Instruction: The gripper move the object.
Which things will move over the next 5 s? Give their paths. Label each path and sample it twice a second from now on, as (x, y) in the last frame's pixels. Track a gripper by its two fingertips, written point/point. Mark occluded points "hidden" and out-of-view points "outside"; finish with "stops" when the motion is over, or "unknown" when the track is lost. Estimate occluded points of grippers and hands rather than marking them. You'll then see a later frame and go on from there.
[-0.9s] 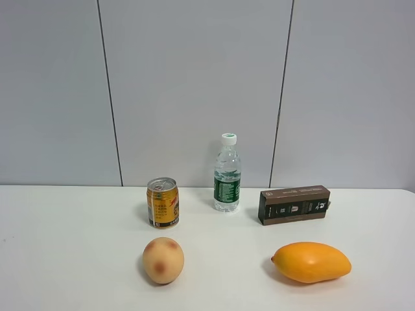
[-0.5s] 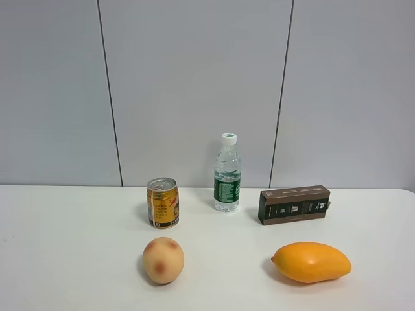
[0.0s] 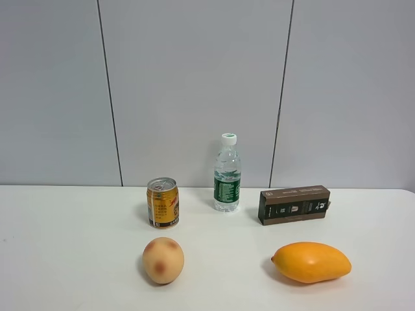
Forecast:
tan potato with reddish spots: (163, 260) (163, 260) (163, 260) (163, 260) (163, 260) (163, 260) (162, 260) (162, 260) (161, 256) (176, 201) (200, 201)
black robot gripper: outside outside (46, 159)/(0, 141) (134, 210)/(80, 192) (179, 236)/(125, 219) (182, 247)/(133, 230) (182, 257)/(138, 242) (181, 268)/(142, 254) (168, 260)/(146, 250) (179, 203)/(164, 196) (202, 203)/(189, 196)

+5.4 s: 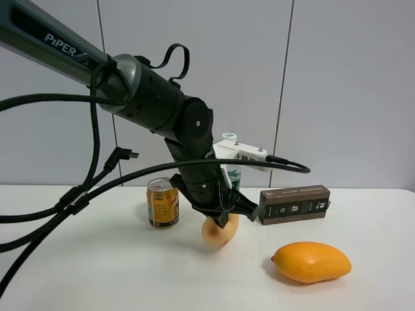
tan potato with reddish spots: (220, 227) (220, 230) (219, 233) stops
black robot gripper: (222, 228)/(212, 221) (228, 225)/(207, 214) (236, 219)/(201, 203) (243, 214)/(195, 193) (172, 113)/(123, 100) (43, 91)/(0, 79) outside outside outside outside outside

